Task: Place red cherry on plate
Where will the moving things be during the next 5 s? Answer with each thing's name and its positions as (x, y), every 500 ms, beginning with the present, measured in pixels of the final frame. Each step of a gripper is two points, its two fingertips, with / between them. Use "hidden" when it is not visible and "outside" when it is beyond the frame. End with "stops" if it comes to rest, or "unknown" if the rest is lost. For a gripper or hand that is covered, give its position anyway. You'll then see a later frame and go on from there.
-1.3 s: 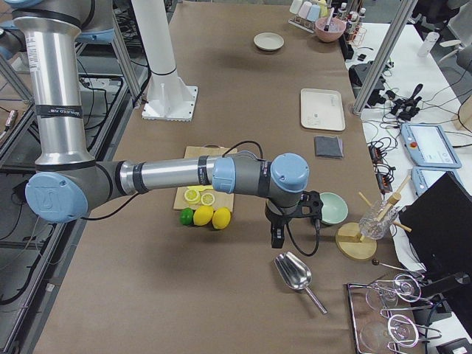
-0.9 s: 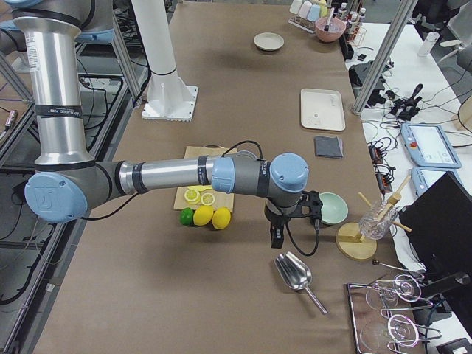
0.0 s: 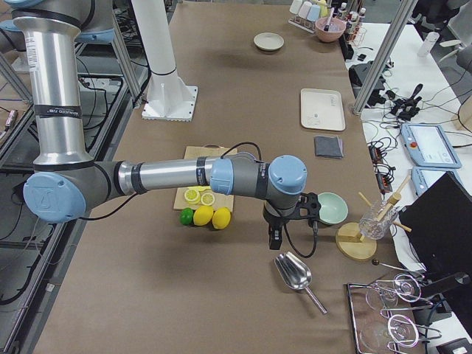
robot's left gripper: outside outside outside outside outside outside outside outside (274, 1)/(274, 7) (269, 21)/(268, 26) (266, 30)/(264, 35)

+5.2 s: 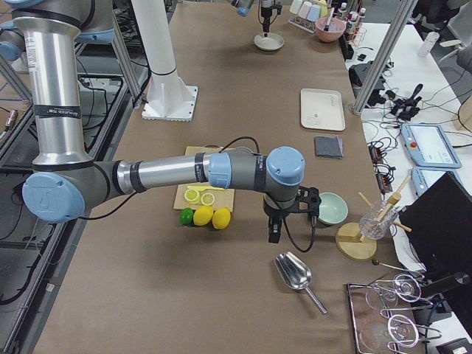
round cream plate: (268, 41) (274, 36) (280, 31) (285, 29) (277, 50) (270, 70) (264, 88) (260, 96) (257, 103) stops
robot's left gripper: (265, 32)/(263, 36) (265, 35)/(265, 36) (270, 28)/(270, 28) (283, 20)/(283, 20) (284, 30)/(284, 30) (269, 55)/(269, 55) (253, 81)/(253, 81) (247, 93)/(247, 93) (248, 92)/(249, 92) (255, 84)/(259, 87) (267, 72)/(270, 78)
robot's right gripper: (274, 211)/(273, 238) (274, 211)/(273, 238) (276, 209)/(275, 235) (282, 197)/(281, 222) (283, 163)/(280, 184) (266, 143)/(261, 162) (257, 136)/(251, 154) (252, 135)/(245, 151) (246, 133)/(239, 149) (238, 136)/(232, 151) (226, 142)/(222, 156)

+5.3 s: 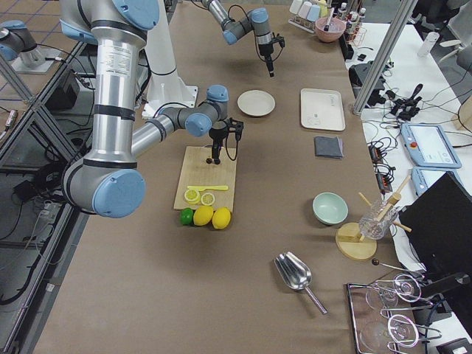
pair of dark red cherries: (213, 161) (213, 161) (213, 161) (214, 161) (224, 149) (241, 128) (251, 114) (255, 105) stops
robot's left gripper: (269, 70)/(271, 76) (269, 69)/(271, 76) (270, 69)/(272, 75) (270, 69)/(272, 75) (272, 67)/(274, 73) (282, 55)/(283, 61) (285, 38)/(285, 46) (283, 21)/(282, 28) (283, 10)/(282, 17) (282, 6)/(281, 13) outside
robot's right gripper: (220, 147)/(217, 162) (212, 154)/(210, 169) (210, 154)/(208, 167) (210, 160)/(210, 161) (215, 154)/(215, 154) (233, 132)/(233, 132) (254, 107)/(254, 107) (254, 98)/(254, 98) (252, 101)/(252, 102) (261, 95)/(262, 104) (271, 105)/(273, 118)

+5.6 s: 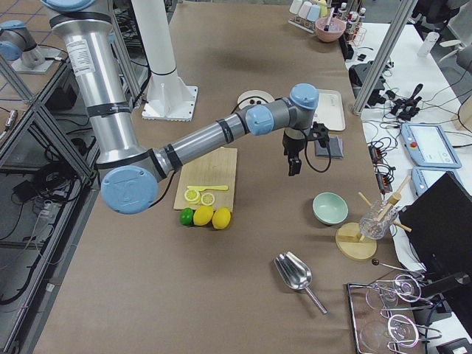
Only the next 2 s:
robot's right gripper: (286, 156)/(290, 175) (278, 202)/(280, 226) (265, 224)/(265, 250) (263, 226)/(263, 252) (264, 227)/(263, 253)

